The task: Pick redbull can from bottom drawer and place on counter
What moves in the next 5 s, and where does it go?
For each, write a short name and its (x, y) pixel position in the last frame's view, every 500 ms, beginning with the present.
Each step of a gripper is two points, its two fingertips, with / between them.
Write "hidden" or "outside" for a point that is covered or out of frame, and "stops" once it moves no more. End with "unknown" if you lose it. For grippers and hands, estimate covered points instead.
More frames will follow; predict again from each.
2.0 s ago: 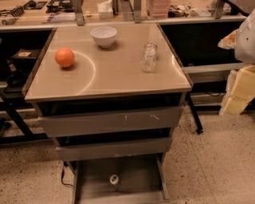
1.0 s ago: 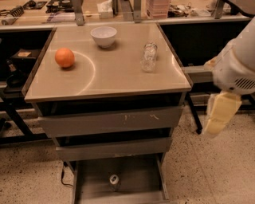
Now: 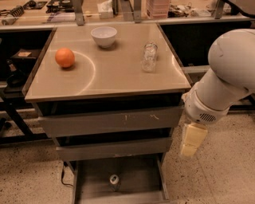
robot gripper: (185, 157)/(182, 97) (178, 169)/(178, 111) (171, 181)/(173, 124) (165, 190)/(170, 136) (162, 193)/(168, 143) (159, 194)/(166, 147) (159, 194)/(165, 148) (156, 194)/(162, 153) (155, 197)/(160, 157) (153, 200)/(158, 162) (151, 202)/(156, 166)

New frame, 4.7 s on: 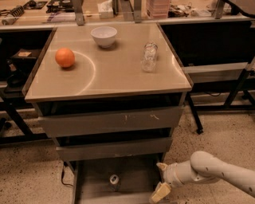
black rolling stand: (236, 76) (236, 76) (236, 76) (236, 76) (236, 76) (236, 76) (236, 76) (237, 85) (240, 115) (244, 144) (248, 153)
robot gripper: (152, 202)/(157, 164) (150, 202)/(155, 166) (145, 202)/(150, 168) (139, 202)/(145, 170) (137, 202)/(143, 170) (130, 200)/(136, 168) (127, 199)/(132, 167) (125, 199)/(131, 167) (122, 197)/(129, 167) (119, 196)/(126, 166) (117, 195)/(125, 166)

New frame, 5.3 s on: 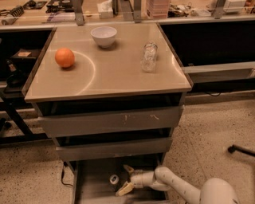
silver Red Bull can: (115, 183) (115, 183) (115, 183) (114, 183) (114, 183) (114, 183) (116, 184) (115, 185) (114, 183) (113, 176) (113, 171)
robot gripper: (116, 195)/(124, 166) (114, 197)/(122, 169) (111, 196)/(119, 168) (110, 191)/(117, 172) (110, 186)/(114, 175) (110, 186)/(114, 175) (110, 186)/(114, 175) (109, 188)/(114, 176) (108, 186)/(114, 175) (107, 179)/(113, 168) (106, 174)/(112, 162)

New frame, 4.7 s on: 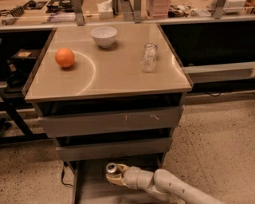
silver Red Bull can: (113, 174) (113, 169) (112, 165) (109, 157) (106, 148) (107, 147) (107, 140) (106, 132) (106, 129) (104, 119) (103, 111)
robot gripper: (106, 177)/(112, 165) (106, 172)/(112, 161) (105, 168)/(111, 156) (101, 160)/(108, 148) (98, 152)/(106, 139) (98, 150)/(106, 137) (98, 143)/(106, 130) (97, 135)/(105, 121) (97, 133)/(105, 118) (95, 123)/(103, 108) (93, 115)/(102, 99)

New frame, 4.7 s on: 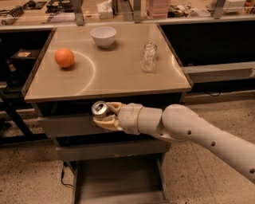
silver Red Bull can: (104, 116) (103, 108) (102, 100) (104, 84) (108, 73) (105, 67) (103, 65) (103, 64) (105, 63) (107, 63) (107, 63)
robot gripper: (94, 120)/(102, 105) (93, 113)/(102, 96) (91, 105)/(101, 87) (93, 89)/(102, 71) (97, 78)/(106, 59) (94, 71)/(103, 53) (93, 67)/(102, 51) (93, 65)/(102, 50) (96, 63)/(104, 49) (98, 63)/(106, 50) (99, 63)/(107, 51)

